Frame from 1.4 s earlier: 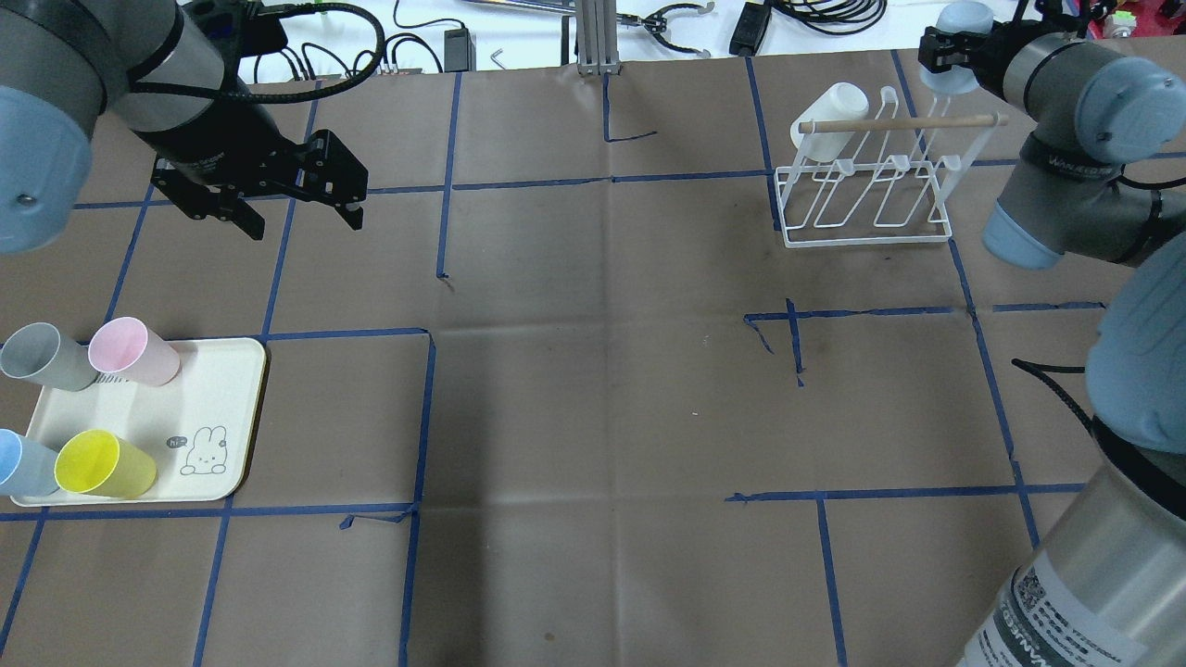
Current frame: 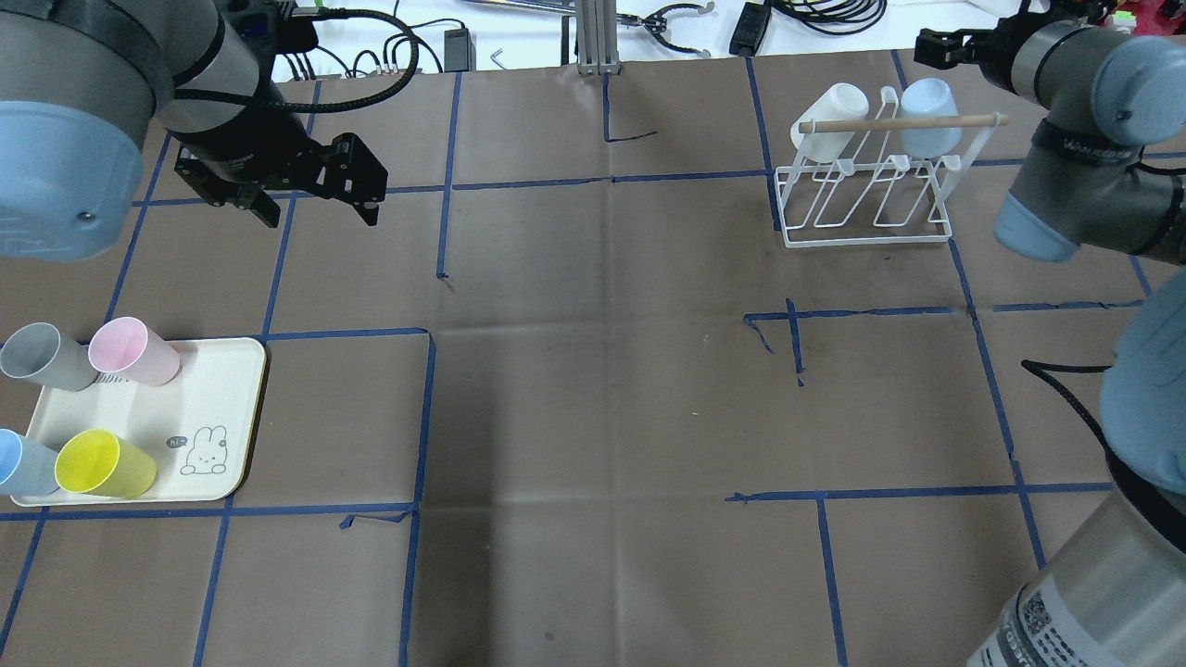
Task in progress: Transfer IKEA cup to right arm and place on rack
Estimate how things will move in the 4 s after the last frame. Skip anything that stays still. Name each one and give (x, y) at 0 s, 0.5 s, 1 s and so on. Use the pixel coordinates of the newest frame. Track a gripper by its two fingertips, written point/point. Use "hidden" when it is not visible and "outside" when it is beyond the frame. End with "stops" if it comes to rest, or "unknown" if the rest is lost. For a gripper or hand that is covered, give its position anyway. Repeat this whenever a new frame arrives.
robot's right gripper: (926, 34)/(997, 26) (935, 40)/(1009, 38) (879, 127)/(959, 123) (831, 194)/(921, 185) (833, 244)/(937, 235) stops

